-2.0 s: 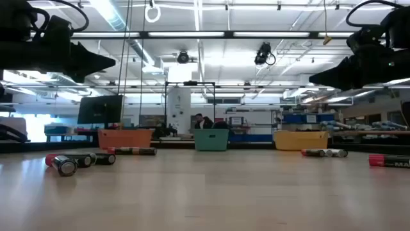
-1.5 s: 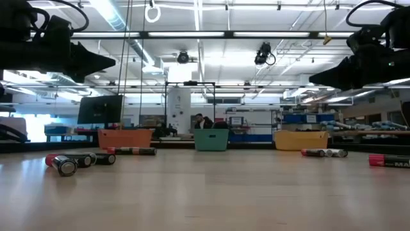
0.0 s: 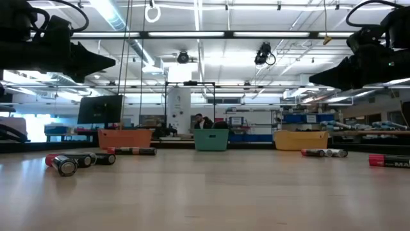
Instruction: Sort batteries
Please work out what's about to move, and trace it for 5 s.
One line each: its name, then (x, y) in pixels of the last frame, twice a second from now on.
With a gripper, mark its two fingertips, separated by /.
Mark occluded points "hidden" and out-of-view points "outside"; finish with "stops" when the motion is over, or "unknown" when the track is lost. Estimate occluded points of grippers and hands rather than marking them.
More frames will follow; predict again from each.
robot's right gripper: (309, 80)/(309, 81) (309, 80)/(309, 81) (309, 80)/(309, 80) (311, 43)/(311, 44) (308, 45)/(307, 47) (297, 83)/(300, 87) (301, 105)/(311, 110) (315, 127)/(326, 128) (307, 146)/(317, 145) (311, 149)/(320, 148) (308, 151)/(317, 150)

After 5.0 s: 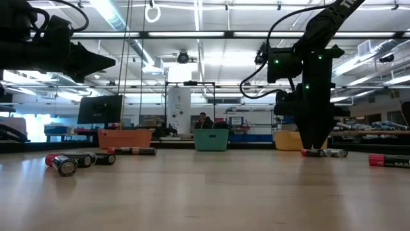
silver battery: (322, 153) (319, 152) (297, 138) (246, 101) (224, 101) hidden hidden hidden hidden hidden hidden
silver battery: (336, 153) (340, 153) (346, 153) (357, 152) (367, 151) (377, 151) (380, 151) stops
robot's left gripper: (115, 64)/(115, 64) (115, 64)/(115, 64) (115, 64)/(115, 64) (114, 53)/(114, 53) (114, 49)/(114, 49) (114, 48)/(114, 47) (113, 46)/(113, 46) (113, 42)/(113, 42) (117, 57)/(117, 56) (122, 71)/(122, 71) (122, 64)/(122, 64)
robot's right gripper: (308, 151)/(317, 150) (313, 158)/(317, 157) (291, 141)/(294, 141) (233, 97)/(235, 98) (216, 99)/(218, 100) (213, 131)/(215, 131) (216, 140)/(217, 139) (216, 108)/(217, 109) (238, 87)/(238, 87) (265, 101)/(265, 101) (275, 94)/(276, 94)

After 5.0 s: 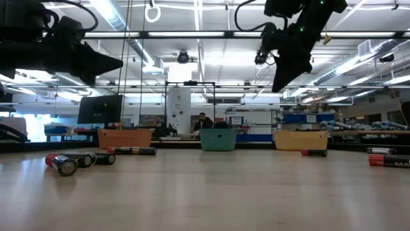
red and black battery: (314, 153) (314, 153) (314, 153) (303, 141) hidden hidden hidden hidden hidden hidden hidden
robot's left gripper: (122, 64)/(122, 64) (122, 69)/(122, 69) (123, 78)/(123, 78) (124, 78)/(124, 78) (126, 67)/(126, 67) (132, 59)/(132, 59) (137, 76)/(137, 75) (126, 92)/(126, 92) (137, 119)/(137, 119) (155, 124)/(154, 123) (150, 125)/(146, 123)
robot's right gripper: (275, 94)/(276, 94) (314, 131)/(317, 131) (315, 151)/(321, 151) (316, 156)/(317, 156) (296, 116)/(298, 116) (300, 143)/(303, 143) (291, 132)/(300, 133) (294, 104)/(295, 104) (271, 89)/(272, 89) stops

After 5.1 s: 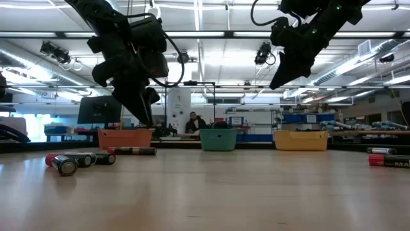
robot's left gripper: (149, 126)/(145, 124) (143, 129)/(137, 126) (150, 127)/(143, 124) (149, 127)/(142, 124) (151, 126)/(143, 122) (149, 137)/(140, 135) (150, 142)/(142, 141) (147, 155)/(140, 156) (146, 153)/(142, 153) (162, 130)/(160, 130) (158, 148)/(157, 149)
robot's right gripper: (270, 88)/(270, 88) (270, 97)/(271, 97) (269, 98)/(269, 98) (268, 97)/(269, 97) (266, 95)/(267, 95) (266, 95)/(266, 95) (266, 95)/(266, 95) (265, 94)/(266, 95) (265, 94)/(266, 95) (266, 95)/(266, 95) (267, 99)/(267, 99)

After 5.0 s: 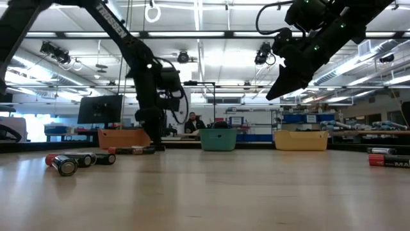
black battery: (157, 148) (158, 148) (161, 142) (136, 119) (113, 124) hidden hidden hidden hidden (144, 125) (141, 117)
orange bin: (125, 139) (104, 139) (103, 139) (103, 139) (107, 139) (116, 139) (119, 139) (119, 139) (123, 139) stops
robot's left gripper: (158, 148)/(157, 149) (158, 153)/(158, 154) (164, 142)/(163, 143) (127, 112)/(128, 113) (116, 130)/(117, 131) (139, 131)/(140, 131) (138, 129)/(139, 129) (134, 135)/(135, 135) (145, 133)/(146, 133) (149, 117)/(151, 117) (141, 119)/(143, 119)
robot's right gripper: (267, 99)/(267, 99) (267, 99)/(267, 99) (268, 99)/(268, 100) (268, 100)/(268, 100) (268, 99)/(268, 100) (268, 99)/(268, 100) (267, 104)/(267, 104) (258, 105)/(259, 105) (261, 108)/(261, 108) stops

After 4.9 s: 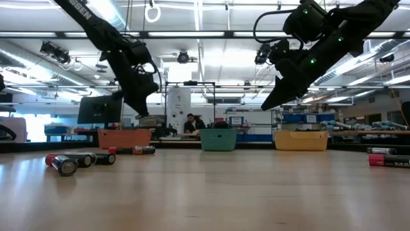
black battery: (142, 116) (138, 121) (135, 130) hidden hidden hidden hidden hidden hidden hidden hidden
green bin: (218, 140) (218, 140) (218, 140) (218, 140) (218, 140) (218, 140) (218, 140) (218, 140) (218, 140) (218, 140) (227, 140)
robot's left gripper: (144, 116)/(145, 116) (141, 121)/(142, 121) (140, 131)/(142, 131) (137, 132)/(139, 133) (133, 134)/(137, 135) (140, 113)/(140, 114) (151, 105)/(151, 105) (153, 104)/(153, 104) (156, 107)/(156, 107) (154, 111)/(154, 111) (154, 111)/(154, 111)
robot's right gripper: (262, 109)/(262, 109) (262, 109)/(262, 109) (262, 109)/(262, 109) (262, 109)/(262, 109) (262, 109)/(262, 109) (261, 108)/(261, 108) (241, 106)/(241, 106) (244, 97)/(245, 97) (230, 91)/(230, 92) (218, 118)/(218, 118) (238, 126)/(239, 126)

